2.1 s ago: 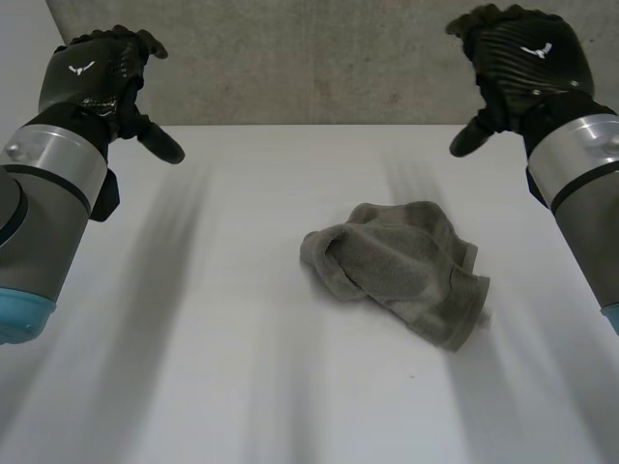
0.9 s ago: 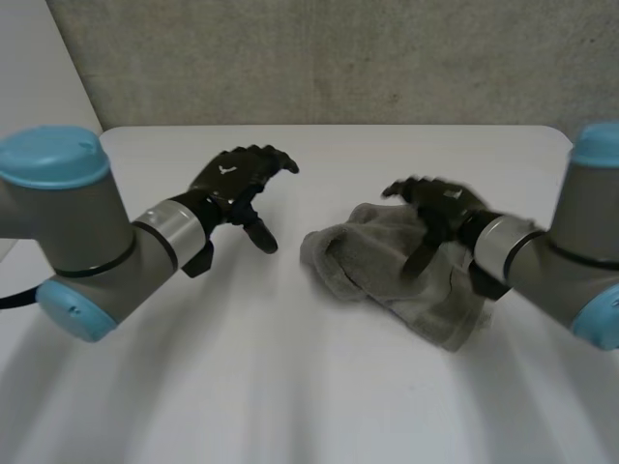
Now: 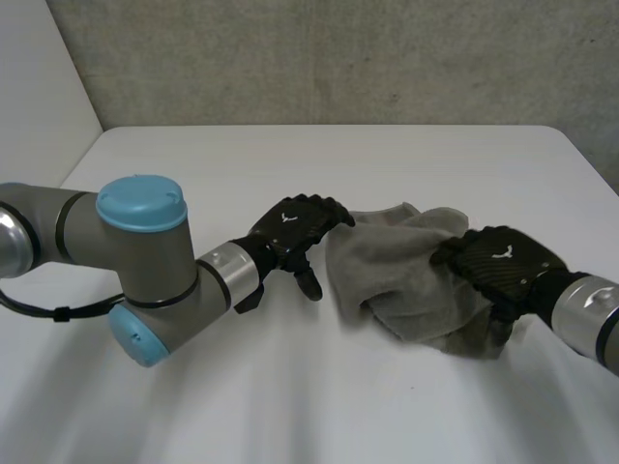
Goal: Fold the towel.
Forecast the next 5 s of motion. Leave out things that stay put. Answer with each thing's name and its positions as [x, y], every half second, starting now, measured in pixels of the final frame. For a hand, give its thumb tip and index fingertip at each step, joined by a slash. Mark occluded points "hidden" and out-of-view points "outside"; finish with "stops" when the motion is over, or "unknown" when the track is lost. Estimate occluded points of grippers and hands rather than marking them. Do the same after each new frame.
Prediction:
gray towel: [416, 278] [416, 278] [414, 281] [409, 282] [395, 290] [384, 310] [382, 334] [389, 334] [369, 287] [286, 138] [218, 207]
left hand: [317, 297]/[352, 223] [328, 267]/[364, 202] [332, 270]/[366, 219] [319, 262]/[343, 234] [287, 289]/[313, 258] [258, 311]/[289, 265] [241, 334]/[280, 264] [236, 362]/[272, 306] [236, 305]/[255, 275] outside [215, 266]/[239, 223]
right hand: [497, 342]/[433, 260] [475, 334]/[438, 262] [494, 361]/[447, 300] [489, 328]/[458, 269] [465, 313]/[446, 272] [459, 312]/[439, 297] [459, 322]/[438, 308] [471, 321]/[454, 309] [478, 316]/[459, 304] outside [446, 228]/[422, 172]

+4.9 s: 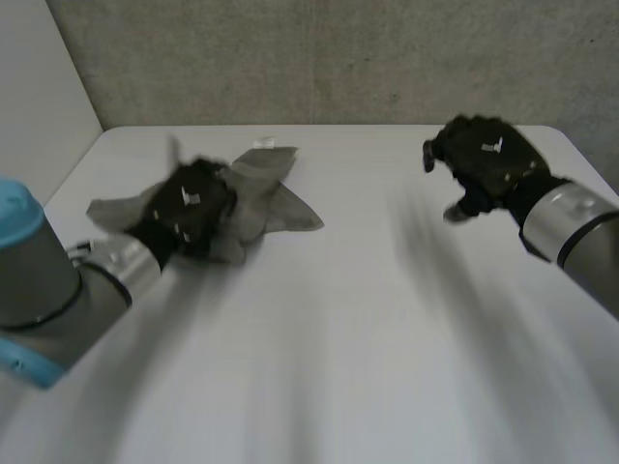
gray towel: [218, 199] [221, 238] [234, 263] [267, 278] [294, 273] [300, 189] [306, 104] [317, 226] [321, 240] [328, 238] [330, 233]
left hand: [209, 251]/[230, 208] [242, 327]/[275, 286] [243, 329]/[284, 270] [217, 308]/[248, 260] [194, 276]/[216, 235] [184, 194]/[203, 152] [174, 112]/[190, 68] [208, 298]/[234, 263] [201, 294]/[225, 256] [192, 297]/[216, 259] [180, 296]/[199, 259]
right hand: [448, 217]/[428, 168] [441, 274]/[396, 188] [358, 280]/[312, 198] [414, 257]/[385, 211] [459, 224]/[445, 207] [465, 158]/[451, 134] [470, 91]/[458, 62] [456, 271]/[442, 251] [461, 302]/[450, 280] [490, 285]/[482, 267] [518, 268]/[512, 253]

